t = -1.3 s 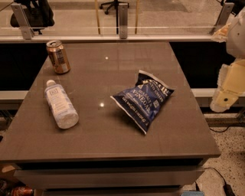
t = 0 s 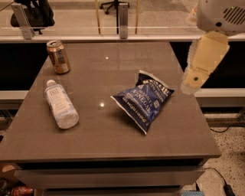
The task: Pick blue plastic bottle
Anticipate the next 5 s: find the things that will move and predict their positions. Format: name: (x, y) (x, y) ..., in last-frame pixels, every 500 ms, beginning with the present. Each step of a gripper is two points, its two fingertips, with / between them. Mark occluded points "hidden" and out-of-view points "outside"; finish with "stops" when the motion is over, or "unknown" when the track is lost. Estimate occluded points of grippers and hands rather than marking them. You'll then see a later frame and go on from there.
clear plastic bottle with blue label: (61, 105) (61, 105) (61, 105) (61, 105) (61, 105) (61, 105) (61, 105) (61, 105) (59, 106) (57, 108) (54, 109)
robot gripper: (188, 92)/(187, 20) (149, 87)/(158, 16) (109, 91)/(133, 24) (74, 100)/(116, 40) (53, 114)/(100, 61) (51, 113)/(99, 59) (43, 114)/(94, 62) (33, 115)/(86, 66) (33, 118)/(80, 77) (37, 120)/(74, 90) (42, 123)/(68, 104)

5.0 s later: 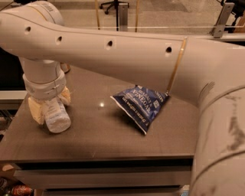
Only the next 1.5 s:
clear plastic bottle with blue label: (54, 109) (56, 105) (58, 98) (56, 88)
robot gripper: (42, 123)/(68, 104) (47, 118)/(69, 101) (51, 112)/(71, 93) (48, 102)/(69, 82)

